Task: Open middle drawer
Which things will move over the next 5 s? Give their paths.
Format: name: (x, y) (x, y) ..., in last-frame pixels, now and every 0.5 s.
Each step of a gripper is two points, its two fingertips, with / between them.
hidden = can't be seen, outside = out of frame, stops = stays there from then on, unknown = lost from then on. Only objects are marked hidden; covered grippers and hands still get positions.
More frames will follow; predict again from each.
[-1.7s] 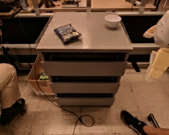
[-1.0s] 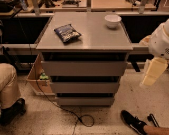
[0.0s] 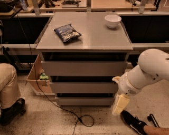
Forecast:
grey drawer: (85, 84) (85, 84) (85, 84) (85, 84) (85, 84) (85, 84) (85, 84) (85, 84) (85, 84) (85, 85) (84, 89)
robot gripper: (112, 79)/(115, 114) (111, 83)/(112, 117) (109, 90)/(110, 121) (102, 96)/(104, 123) (99, 96)/(100, 122) (97, 91)/(97, 116) (95, 84)/(95, 108) (95, 79)/(93, 101) (95, 78)/(93, 99) (93, 81)/(91, 96) (91, 88)/(90, 100)

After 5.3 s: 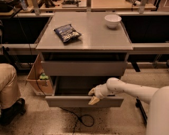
grey drawer: (84, 92) (84, 95) (84, 95) (84, 95) (84, 95) (84, 97) (84, 100) stops
robot gripper: (89, 94)/(89, 104) (87, 91)/(89, 110) (87, 91)/(89, 116) (88, 96)/(89, 119) (88, 102)/(88, 118) (88, 104)/(88, 116) (89, 107)/(90, 120) (90, 98)/(93, 120) (92, 90)/(95, 111) (93, 96)/(94, 103) (93, 100)/(94, 102)

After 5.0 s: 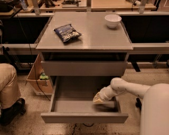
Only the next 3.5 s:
grey drawer: (84, 100) (84, 100) (84, 101) (84, 104) (84, 107) stops
robot gripper: (93, 100)/(94, 102) (93, 106)/(93, 108) (90, 111)/(90, 113) (87, 116)/(87, 118) (84, 120)/(86, 122) (86, 120)/(87, 122) (91, 115)/(92, 117) (98, 107)/(99, 109)

